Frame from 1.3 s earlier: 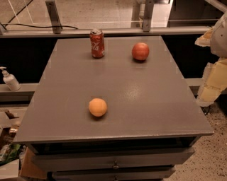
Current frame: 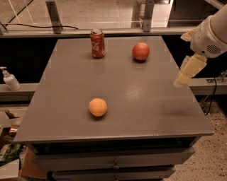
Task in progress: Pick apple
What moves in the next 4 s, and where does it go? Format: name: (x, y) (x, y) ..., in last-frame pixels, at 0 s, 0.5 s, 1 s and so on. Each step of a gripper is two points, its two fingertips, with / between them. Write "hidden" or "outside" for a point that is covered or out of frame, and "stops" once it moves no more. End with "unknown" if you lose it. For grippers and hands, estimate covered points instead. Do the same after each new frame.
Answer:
robot gripper: (177, 85)/(179, 72) (166, 78)/(170, 66) (157, 71)/(162, 59) (150, 67)/(156, 56) (144, 65)/(151, 54) (139, 63)/(145, 51) (137, 61)/(141, 49) (136, 60)/(138, 48) (136, 60)/(138, 48)

